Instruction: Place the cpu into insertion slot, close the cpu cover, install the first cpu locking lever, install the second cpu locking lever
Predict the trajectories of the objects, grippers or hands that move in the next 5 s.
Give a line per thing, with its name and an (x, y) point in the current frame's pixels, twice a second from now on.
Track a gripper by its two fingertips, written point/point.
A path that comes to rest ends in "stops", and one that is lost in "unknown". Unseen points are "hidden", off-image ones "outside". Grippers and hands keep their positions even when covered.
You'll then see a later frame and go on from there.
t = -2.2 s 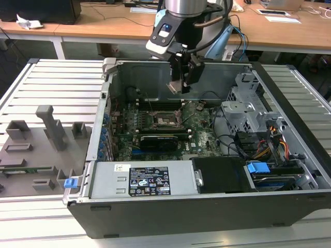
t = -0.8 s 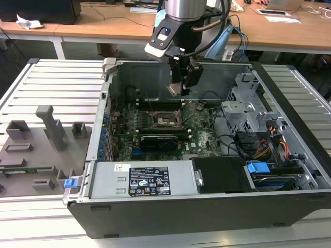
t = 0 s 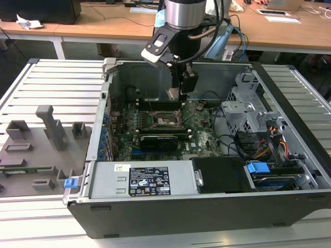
silver CPU chip: (176, 93) (175, 96) (174, 97) (173, 98) (172, 98) (172, 99) (172, 100) (171, 101) (171, 103) (171, 104) (170, 106)
gripper: (182, 100)/(176, 89) (180, 103)/(176, 92) (179, 104)/(175, 93) (178, 105)/(175, 94) (177, 105)/(174, 94) (176, 106)/(173, 95) (176, 107)/(173, 96) (176, 108)/(173, 97) (175, 109)/(172, 98) (174, 110)/(171, 99) (173, 113)/(171, 101)

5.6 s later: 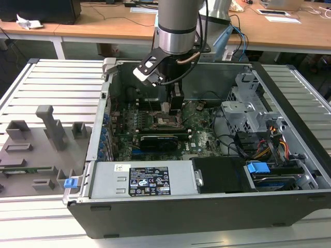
silver CPU chip: (170, 107) (169, 109) (169, 110) (169, 112) (168, 113) (168, 114) (167, 115) (166, 117) stops
gripper: (173, 115)/(171, 104) (172, 117)/(170, 106) (172, 118)/(170, 107) (172, 119)/(170, 108) (171, 121)/(169, 110) (170, 122)/(168, 111) (168, 123)/(167, 113) stops

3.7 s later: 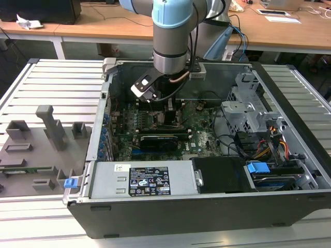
gripper: (168, 125)/(167, 115) (168, 125)/(167, 115) (168, 126)/(167, 115) (168, 126)/(167, 115) (168, 127)/(166, 114) (168, 126)/(167, 114) (168, 124)/(167, 112) (168, 120)/(167, 116) (168, 118)/(168, 117) stops

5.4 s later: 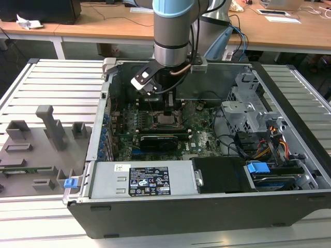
gripper: (168, 116)/(168, 116) (168, 114)/(168, 114) (168, 113)/(168, 113) (168, 112)/(168, 112) (168, 111)/(168, 111) (168, 110)/(168, 110) (168, 109)/(168, 109) (168, 108)/(168, 108) (169, 107)/(169, 107) (169, 106)/(169, 105) (169, 104)/(169, 104)

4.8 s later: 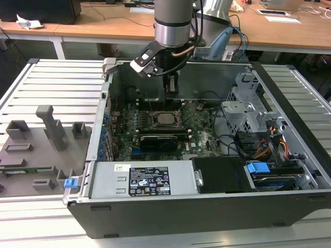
gripper: (169, 105)/(169, 105) (169, 102)/(169, 102) (169, 101)/(169, 101) (171, 101)/(171, 101) (172, 101)/(172, 101) (172, 101)/(172, 100) (173, 101)/(173, 100) (173, 101)/(173, 100) (174, 101)/(174, 100) (176, 100)/(176, 100) (177, 100)/(177, 100)

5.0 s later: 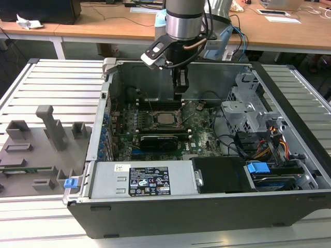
gripper: (177, 100)/(177, 100) (180, 100)/(180, 100) (181, 100)/(181, 100) (182, 100)/(182, 100) (183, 100)/(183, 100) (185, 100)/(184, 100) (186, 100)/(186, 100) (187, 100)/(187, 100) (188, 100)/(188, 100) (189, 100)/(189, 100) (190, 100)/(190, 99)

